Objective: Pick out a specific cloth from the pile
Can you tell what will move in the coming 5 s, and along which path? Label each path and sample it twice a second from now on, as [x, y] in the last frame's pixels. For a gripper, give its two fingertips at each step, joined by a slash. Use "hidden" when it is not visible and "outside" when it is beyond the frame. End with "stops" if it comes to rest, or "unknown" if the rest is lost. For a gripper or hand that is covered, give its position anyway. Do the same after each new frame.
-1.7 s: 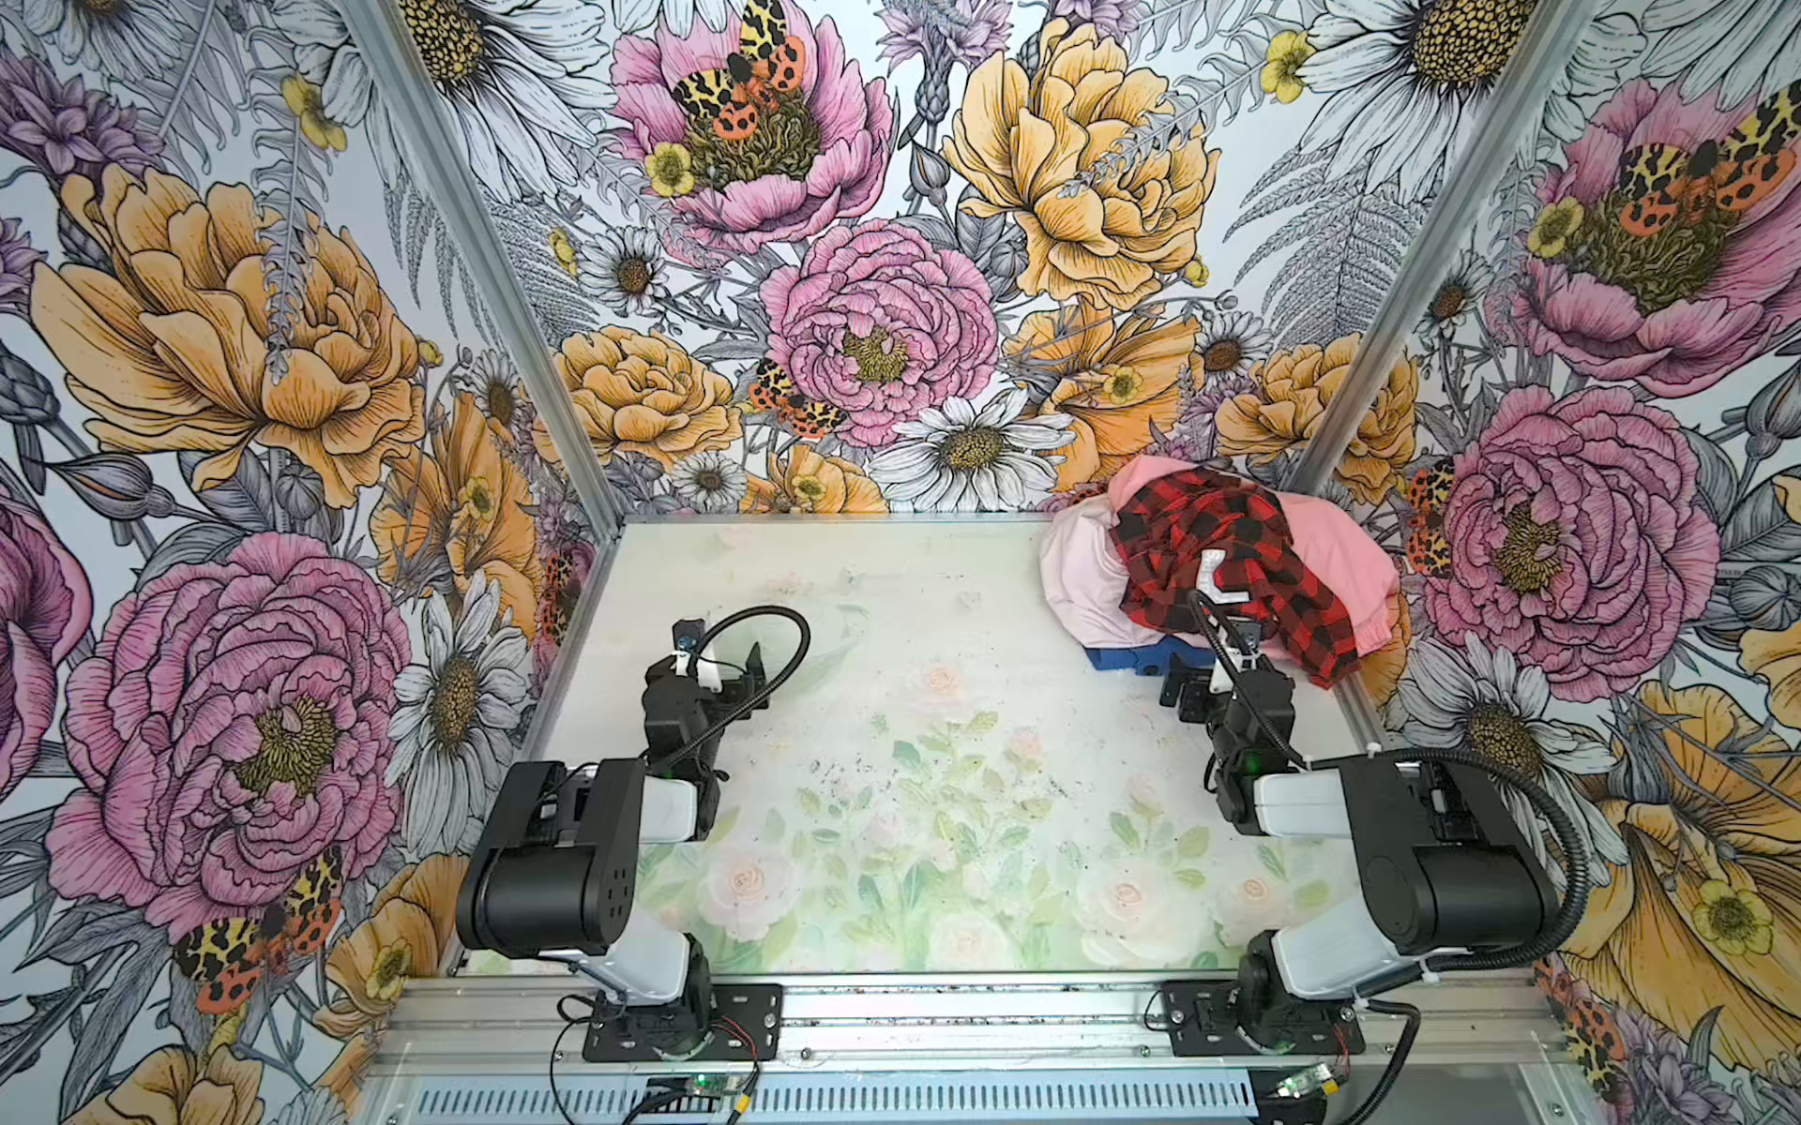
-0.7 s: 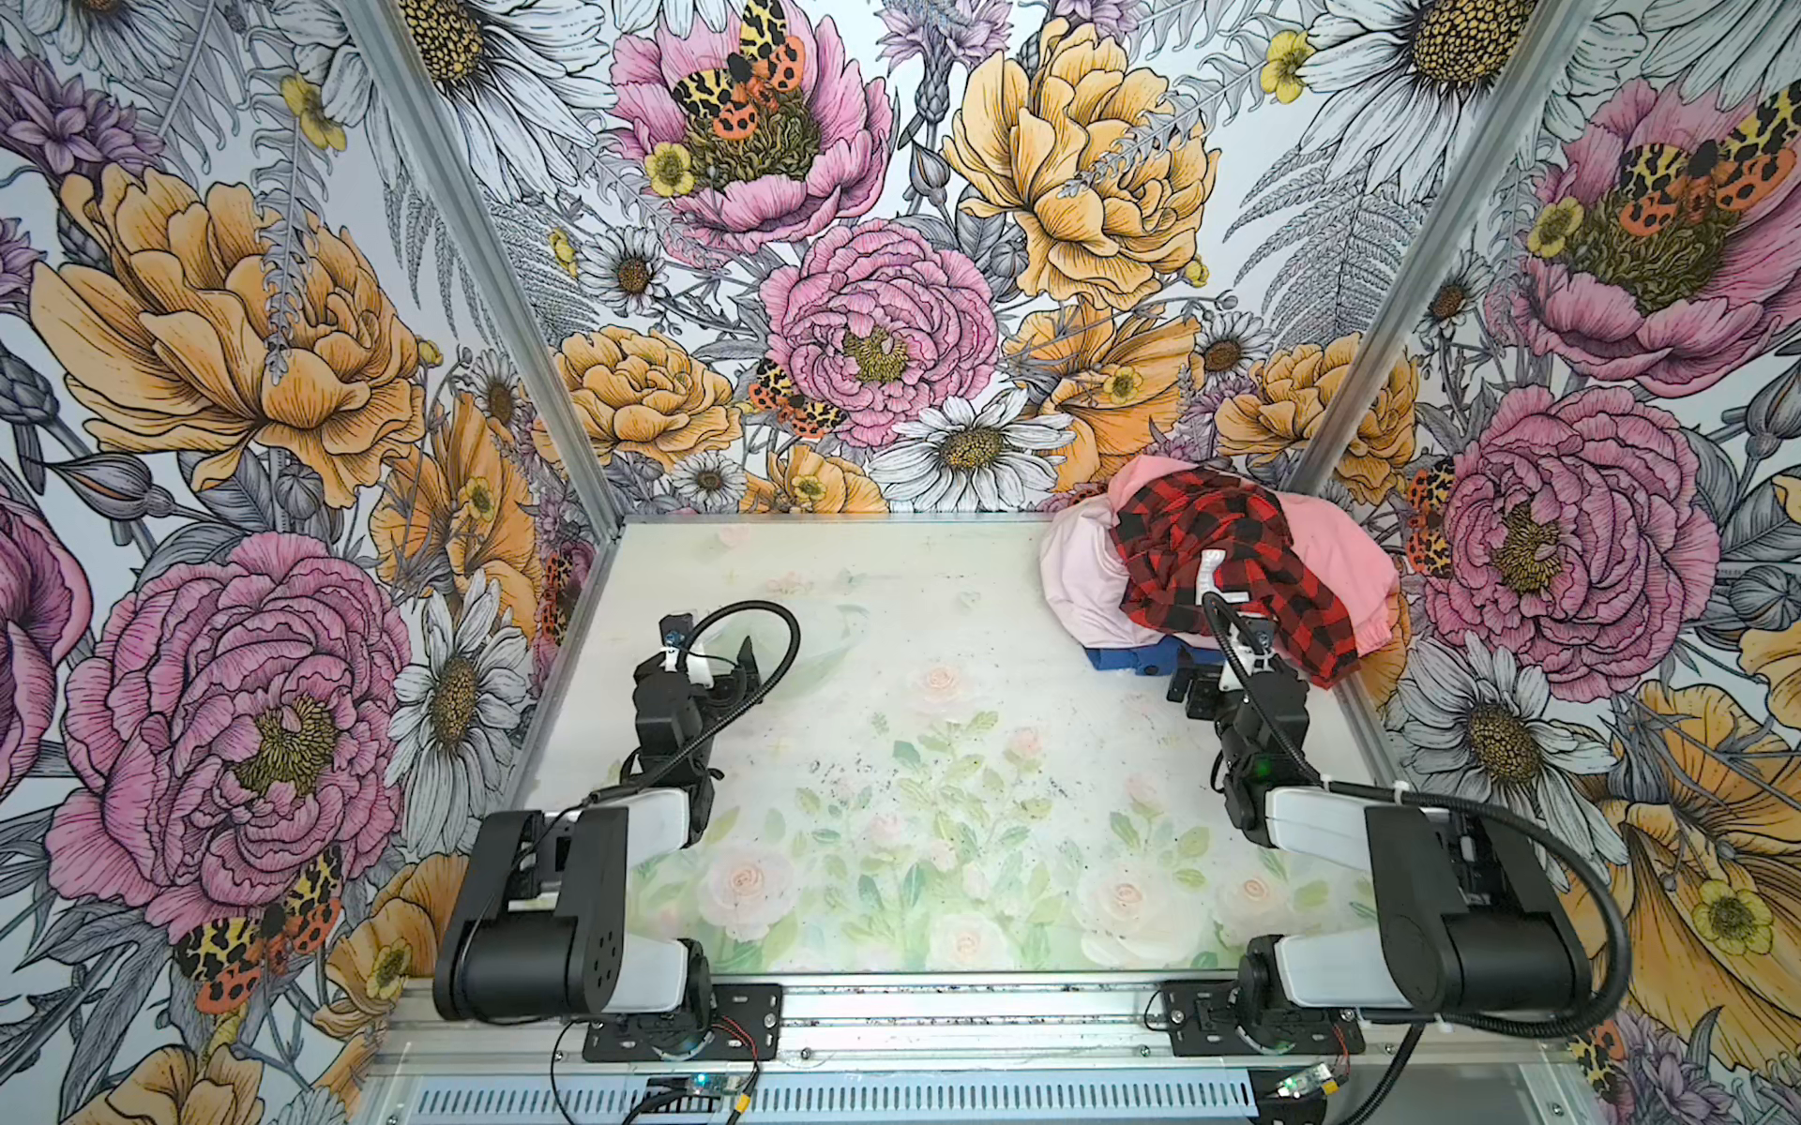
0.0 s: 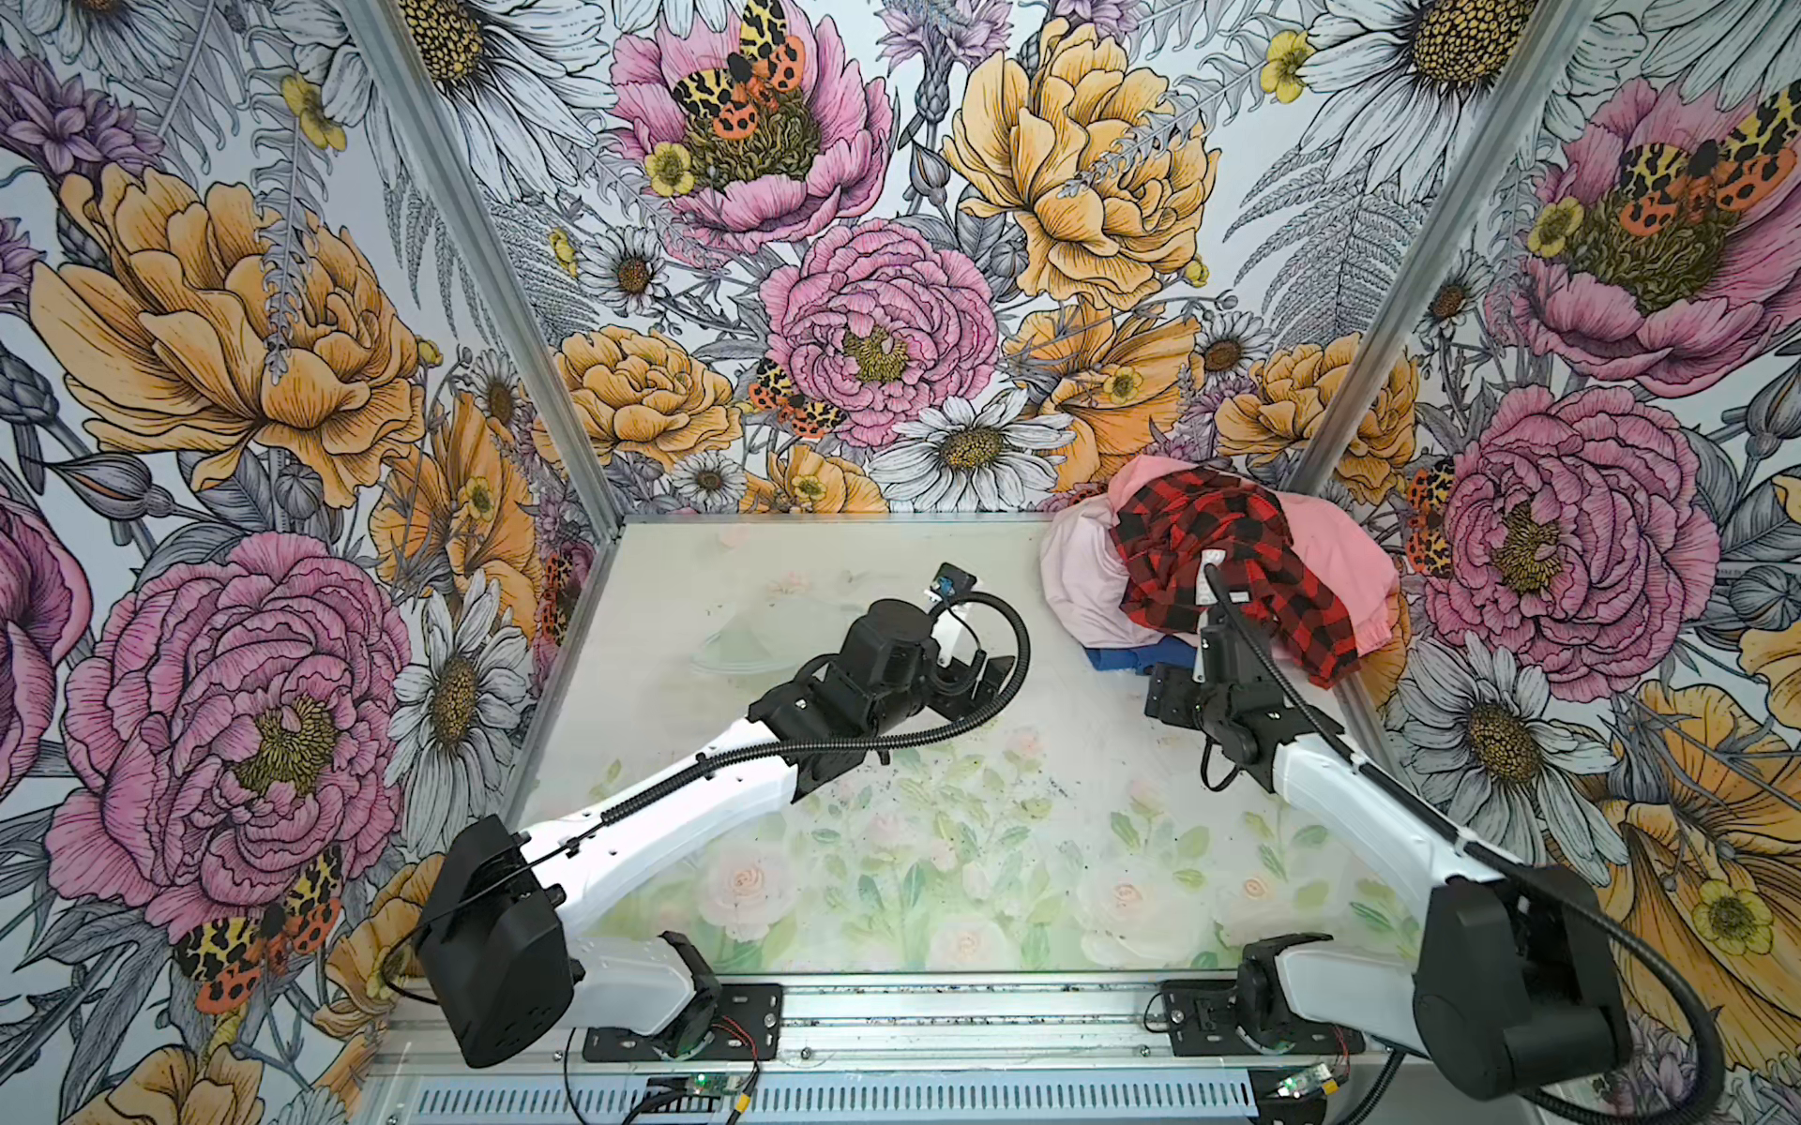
blue cloth: [1159, 647] [1159, 647] [1159, 647] [1154, 642] [1177, 612] [1231, 464] [1271, 359] [1217, 543] [1155, 712] stops
red and black plaid cloth: [1227, 565] [1226, 561] [1224, 556] [1219, 549] [1212, 503] [1165, 491] [1122, 490] [1133, 493] stops
pink cloth: [1213, 562] [1213, 562] [1213, 562] [1213, 562] [1206, 547] [1186, 570] [1169, 597] stops
robot's left gripper: [941, 621]/[1010, 661] [961, 659]/[1028, 701] [963, 658]/[1030, 699] [964, 660]/[1032, 700] [974, 664]/[1042, 707] [965, 675]/[1032, 722] [940, 676]/[1006, 734] [930, 678]/[991, 747] [976, 679]/[1031, 750] [1047, 655]/[1089, 725] [1164, 620]/[1196, 684]
robot's right gripper: [1154, 682]/[1213, 693] [1133, 666]/[1182, 671] [1135, 668]/[1179, 661] [1150, 652]/[1160, 649] [1184, 607]/[1191, 607] [1342, 283]/[1352, 283] [1555, 14]/[1559, 17] [1341, 423]/[1347, 426] [1194, 666]/[1200, 669] [1169, 738]/[1231, 769] [1175, 804]/[1236, 835]

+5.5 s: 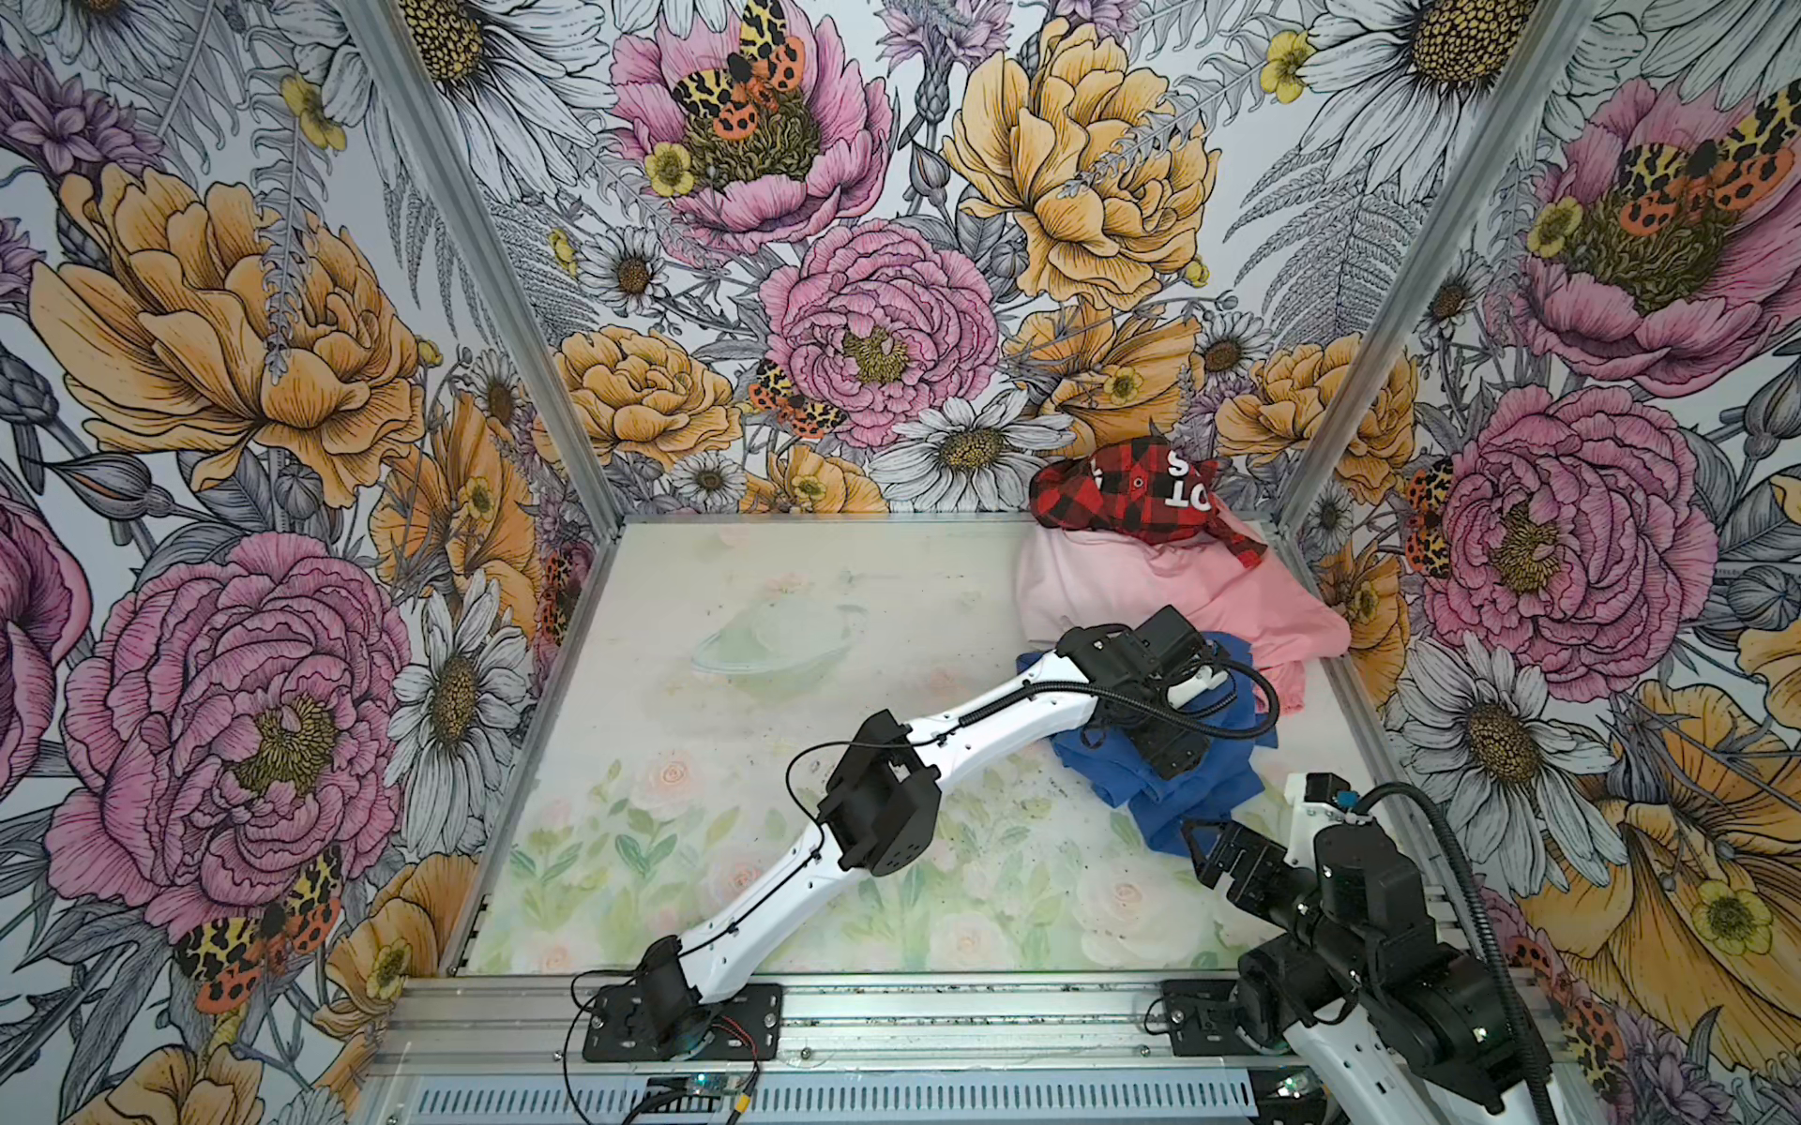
blue cloth: [1159, 731] [1165, 737] [944, 556] [726, 495] [759, 632] [825, 705] [813, 736] stops
robot's left gripper: [1143, 707]/[1191, 761] [1127, 726]/[1131, 729] [793, 378]/[800, 380] [501, 231]/[512, 229] [796, 444]/[802, 445] [799, 516]/[804, 517] [718, 666]/[723, 665] [846, 749]/[851, 749] [841, 672]/[912, 700] [723, 697]/[794, 717] [724, 678]/[786, 681]
robot's right gripper: [1184, 826]/[1244, 855] [1193, 827]/[1254, 858] [1165, 765]/[1227, 793] [1142, 720]/[1201, 742] [1135, 719]/[1195, 740] [1109, 703]/[1168, 722] [1063, 703]/[1120, 702] [1017, 693]/[1070, 685] stops

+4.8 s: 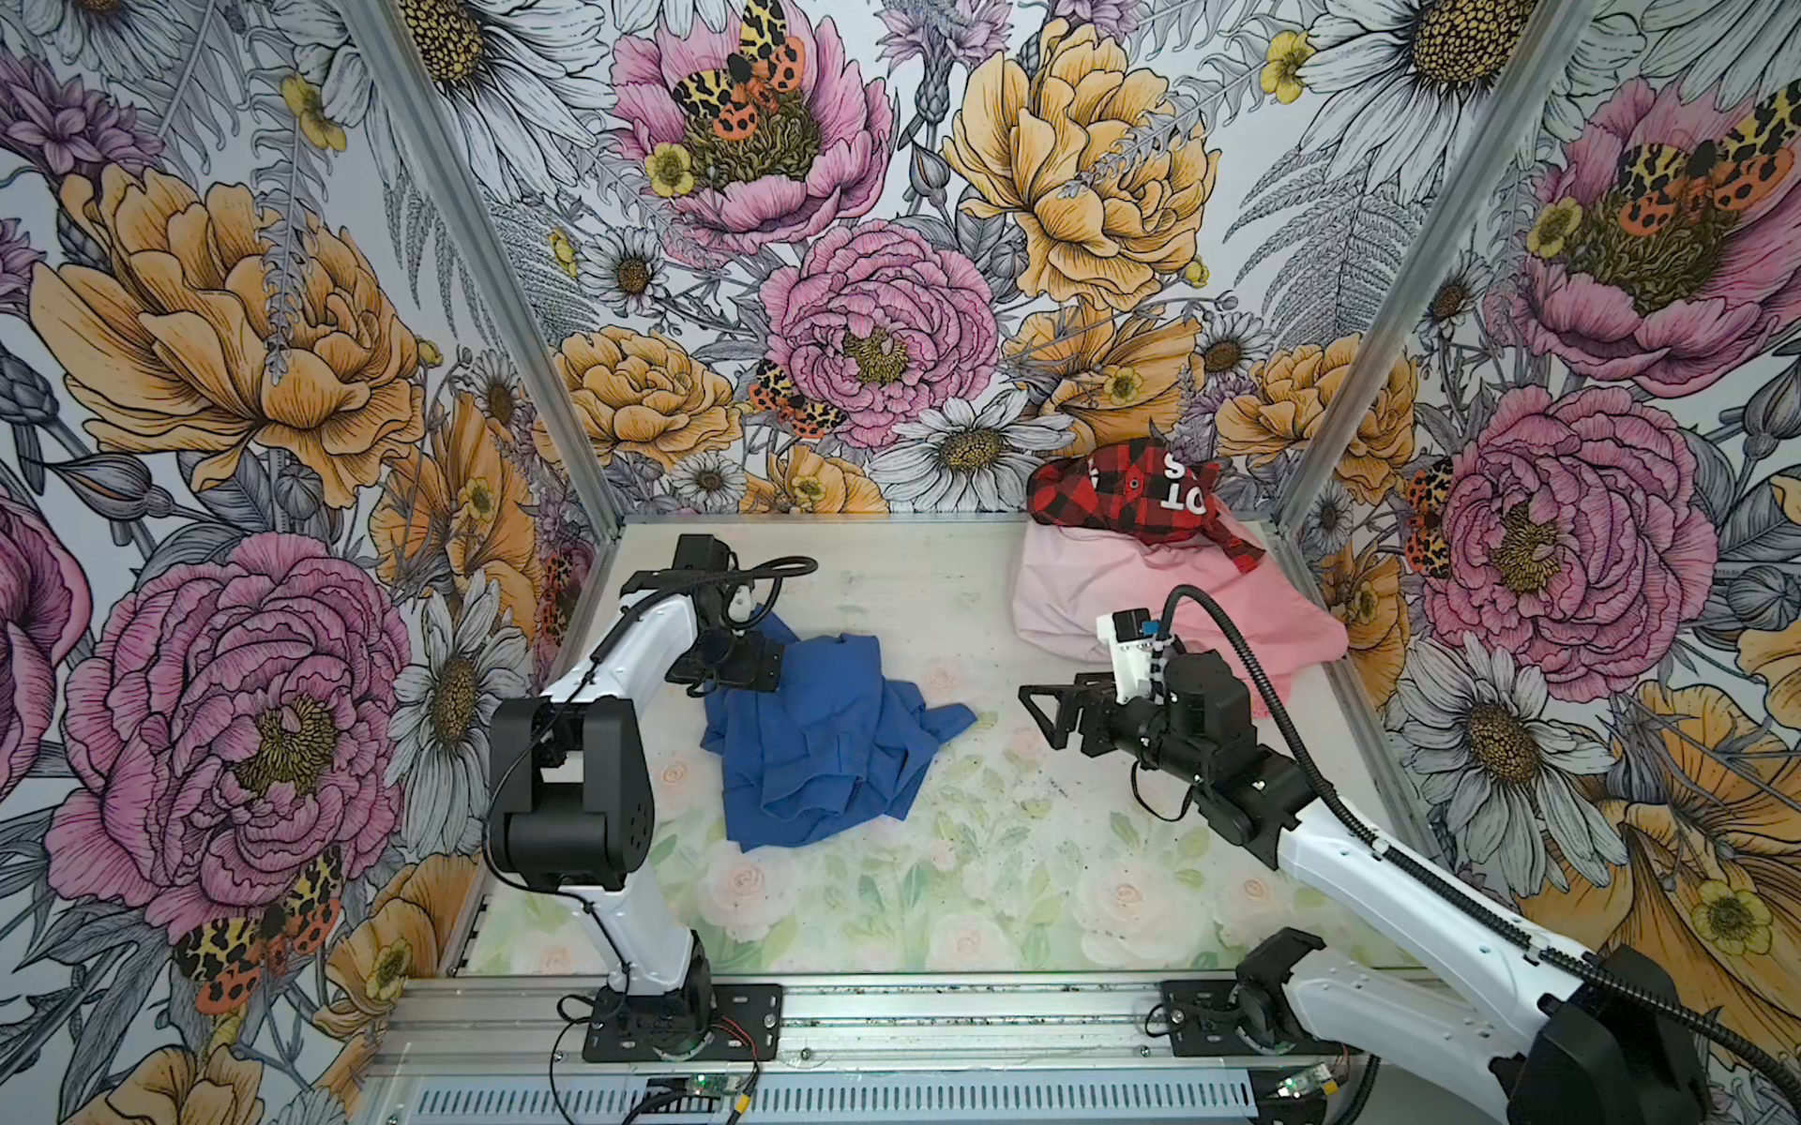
blue cloth: [822, 737] [819, 734] [766, 695] [698, 641] [729, 682] [759, 723] [765, 733] stops
robot's left gripper: [711, 677]/[777, 683] [732, 684]/[792, 685] [764, 678]/[769, 678] [671, 562]/[679, 563] [821, 670]/[828, 670] [781, 693]/[785, 688] [744, 720]/[762, 709] [697, 694]/[775, 682] [726, 711]/[800, 707] [650, 741]/[706, 690] [689, 752]/[738, 711]
robot's right gripper: [1022, 690]/[1075, 680] [1023, 690]/[1076, 679] [1033, 686]/[1086, 675] [1028, 684]/[1083, 675] [1036, 687]/[1090, 678] [1033, 691]/[1087, 683] [1032, 693]/[1087, 686] [1032, 693]/[1087, 685] [1015, 690]/[1069, 683] [893, 704]/[941, 692] [916, 703]/[964, 689]

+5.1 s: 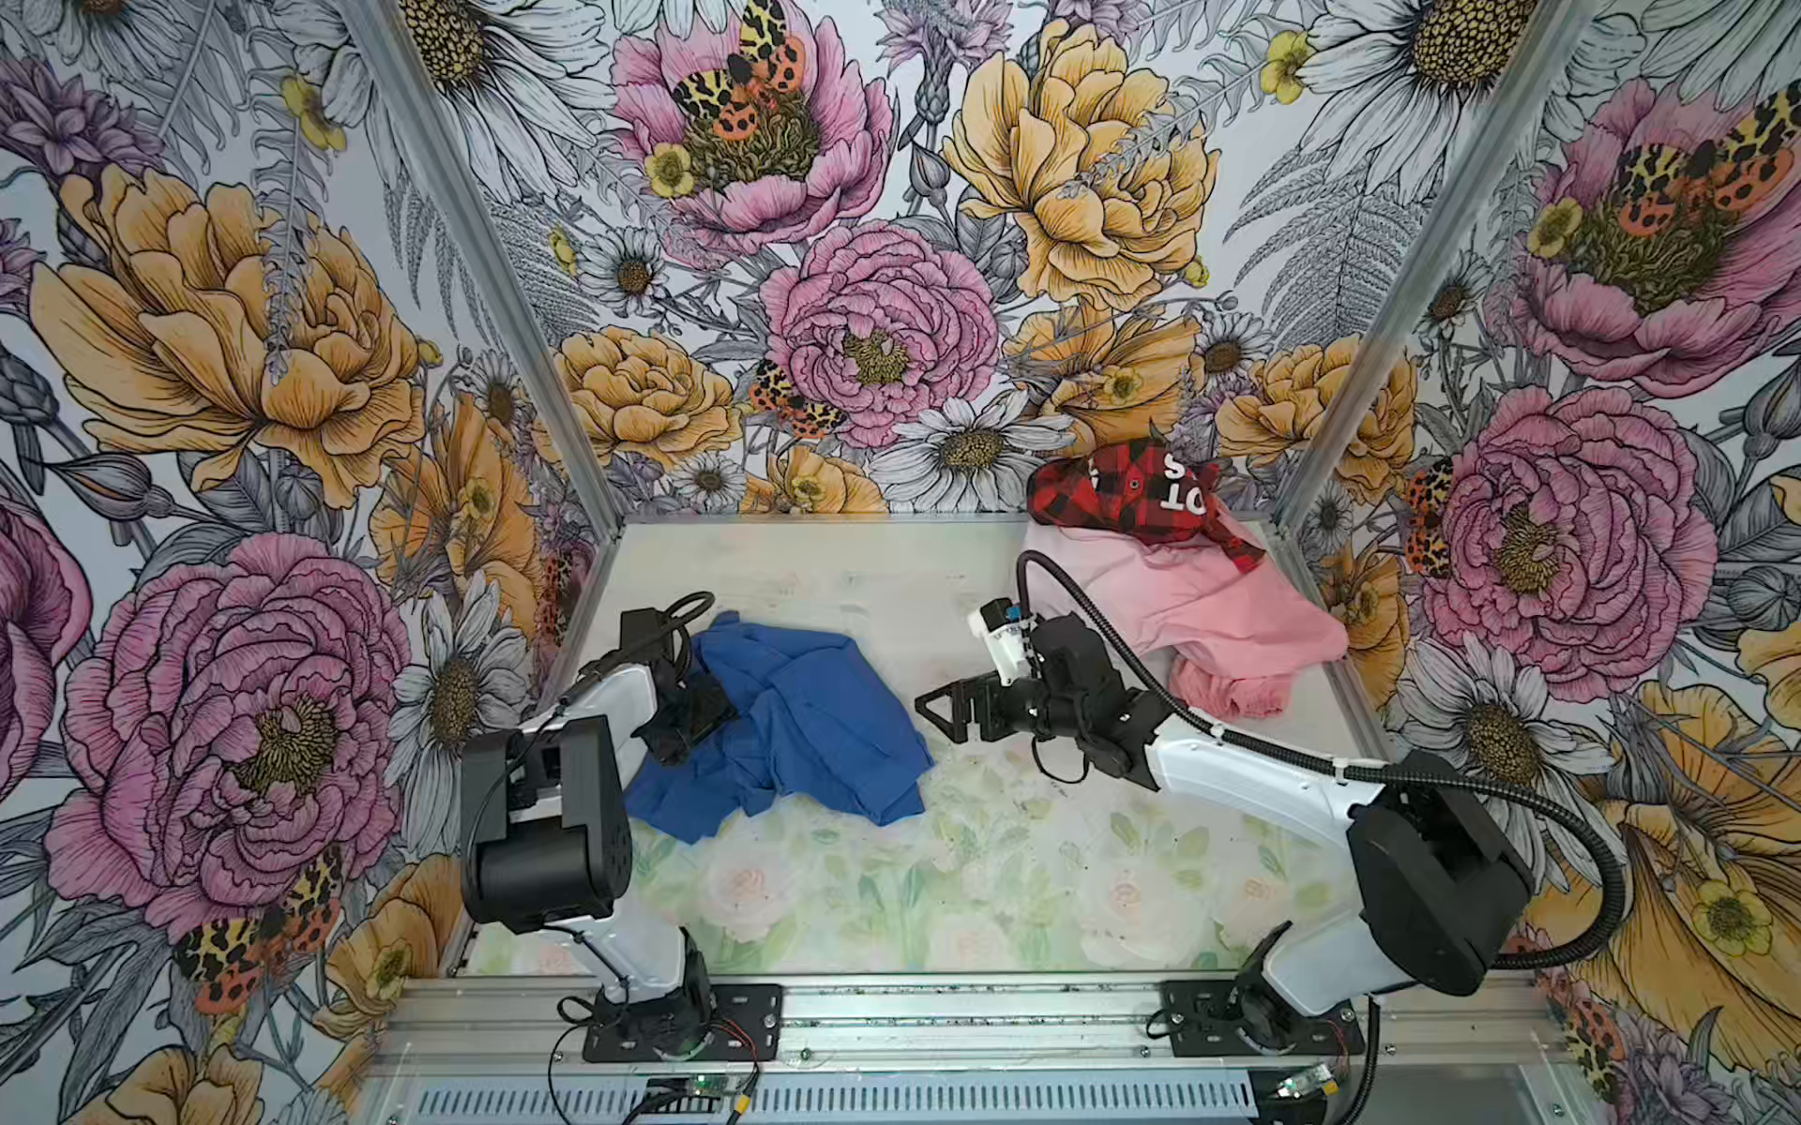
blue cloth: [779, 726] [782, 697] [802, 728] [798, 725] [764, 681] [705, 612] [728, 593] [736, 590] stops
robot's left gripper: [697, 746]/[730, 718] [672, 615]/[679, 613] [823, 678]/[830, 678] [839, 748]/[845, 747] [775, 676]/[781, 675] [743, 590]/[749, 589] [776, 576]/[809, 569] [580, 575]/[649, 540] [592, 660]/[638, 614] stops
robot's right gripper: [917, 703]/[965, 689] [930, 697]/[978, 683] [938, 711]/[988, 697] [942, 710]/[992, 697] [962, 698]/[1014, 689] [964, 682]/[1016, 676] [967, 679]/[1020, 674] [965, 679]/[1018, 672] [971, 692]/[1022, 685] stops

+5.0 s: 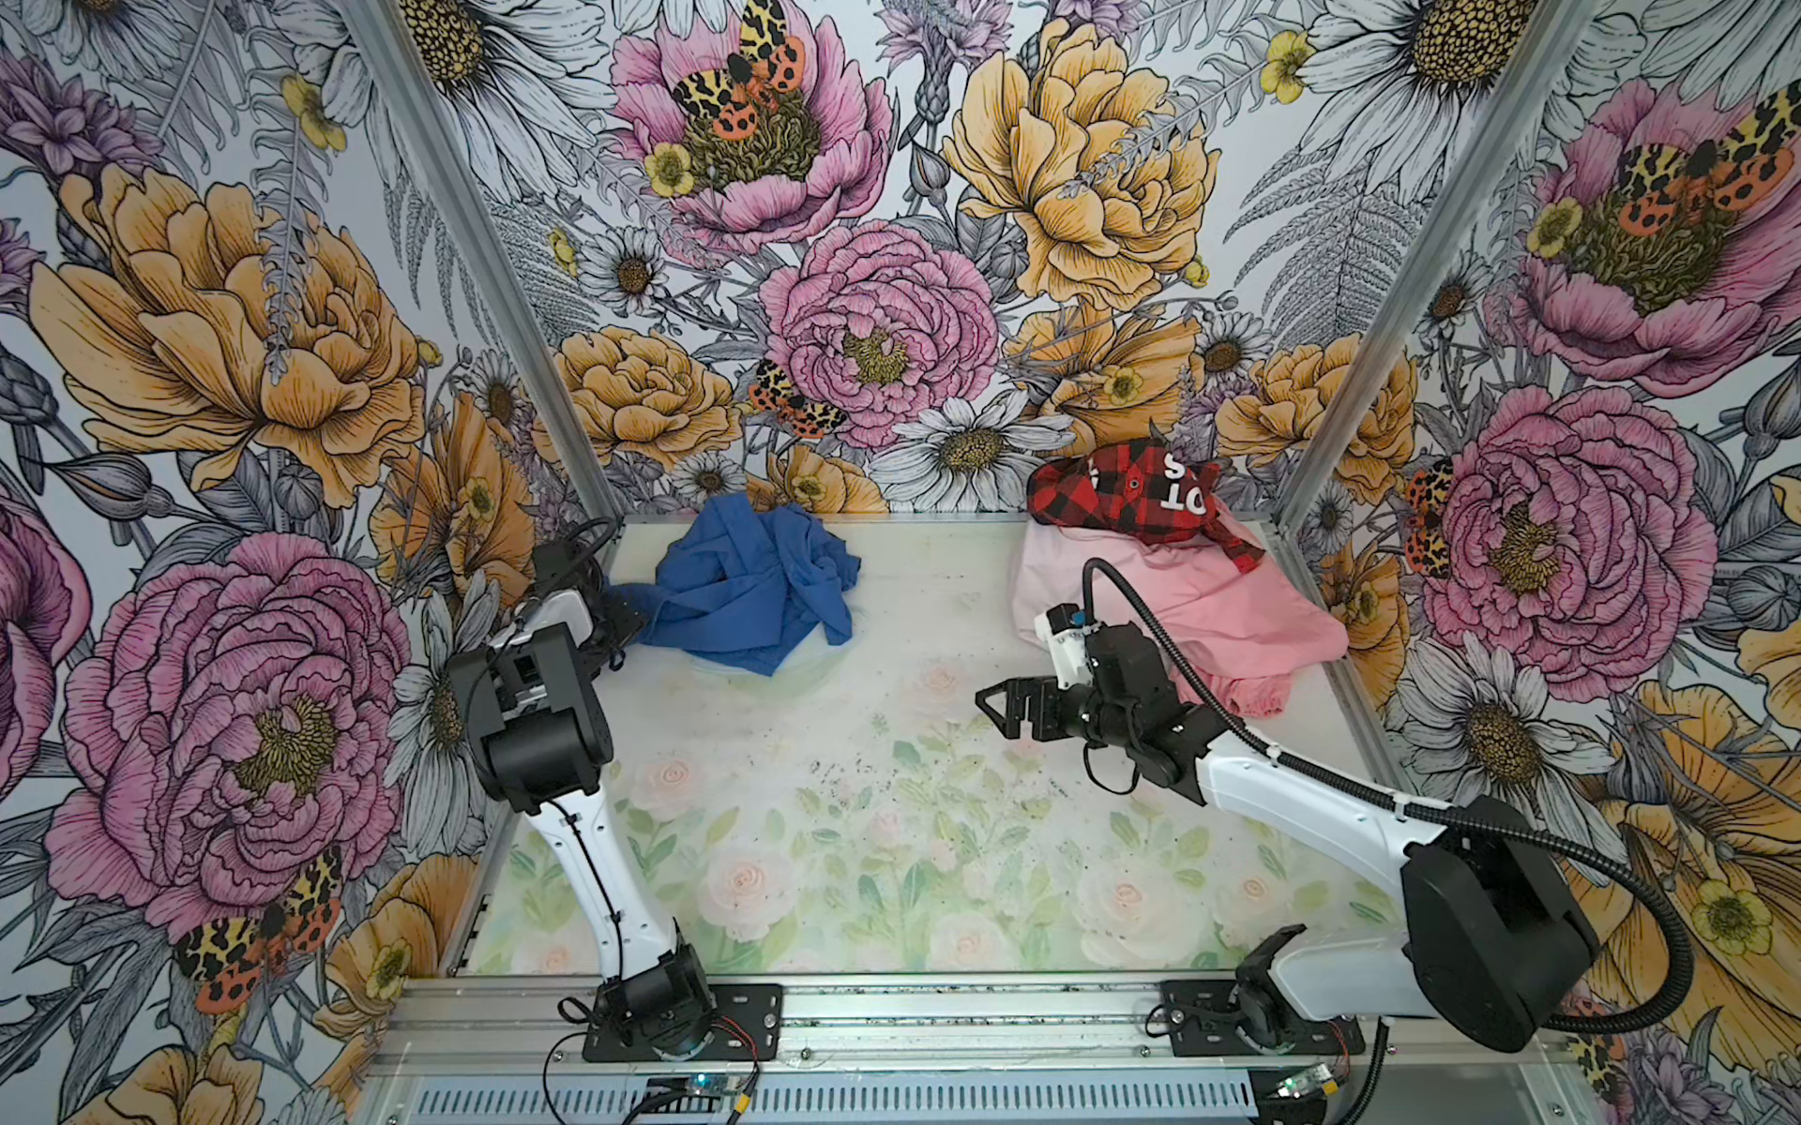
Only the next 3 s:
robot's left gripper: [598, 663]/[634, 627] [622, 595]/[626, 593] [772, 545]/[775, 544] [755, 550]/[810, 537] [663, 689]/[733, 667] [675, 672]/[746, 661] [669, 660]/[741, 648]
robot's right gripper: [977, 698]/[1031, 693] [975, 699]/[1028, 694] [978, 693]/[1031, 687] [989, 686]/[1043, 683] [1149, 649]/[1219, 663] [1165, 671]/[1238, 674] [1163, 658]/[1235, 660]

